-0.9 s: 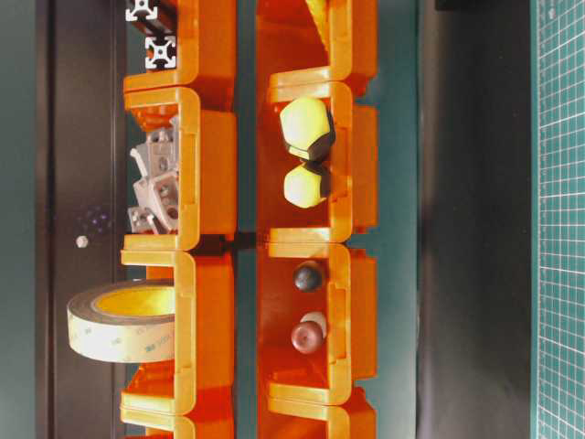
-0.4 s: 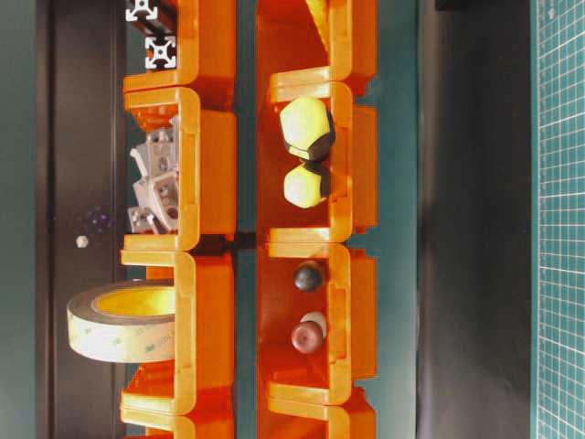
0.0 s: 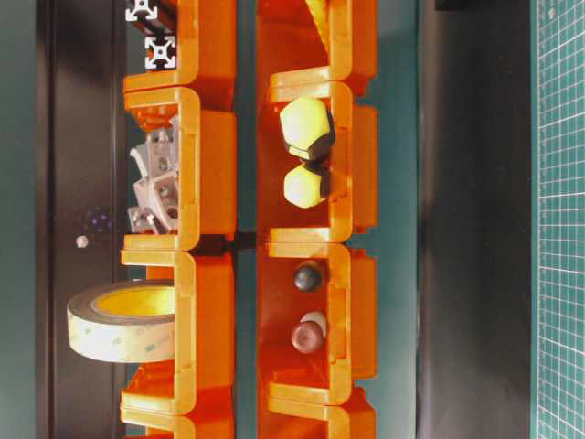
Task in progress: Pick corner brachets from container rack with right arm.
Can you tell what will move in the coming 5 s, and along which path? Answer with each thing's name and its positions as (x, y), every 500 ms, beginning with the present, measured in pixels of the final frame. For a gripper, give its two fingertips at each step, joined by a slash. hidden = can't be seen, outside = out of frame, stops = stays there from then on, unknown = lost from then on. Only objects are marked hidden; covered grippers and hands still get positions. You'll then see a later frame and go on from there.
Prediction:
grey metal corner bracket: (144, 162) (144, 162) (144, 162) (144, 162) (147, 164) (145, 167) (79, 184) hidden hidden (270, 154) (366, 185)
grey metal corner bracket: (161, 158) (161, 158) (161, 158) (161, 158) (162, 158) (148, 160) (151, 155) (151, 155) (151, 155) (151, 155) hidden
black robot gripper: outside outside (84, 160)/(80, 162) (111, 170)/(108, 172) (141, 169)/(138, 172) (150, 164)/(147, 168) (92, 174)/(90, 177) outside outside (300, 129)/(291, 133) (396, 160)/(388, 164)

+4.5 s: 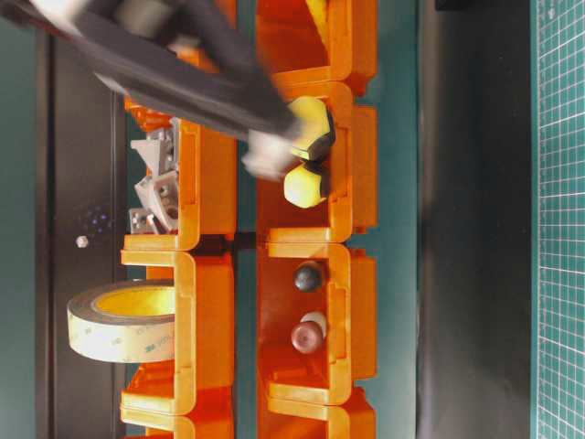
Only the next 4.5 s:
grey metal corner bracket: (269, 154) (364, 184) (460, 214) (554, 244) hidden hidden hidden hidden hidden hidden
large yellow and black screwdriver: (307, 129) hidden hidden hidden hidden hidden (305, 115) stops
black robot gripper: (298, 128)/(289, 133) (394, 160)/(386, 163) (491, 191)/(484, 194) (582, 221)/(577, 223) (444, 160)/(436, 162) (305, 99)/(296, 102) (172, 40)/(161, 44) outside outside outside

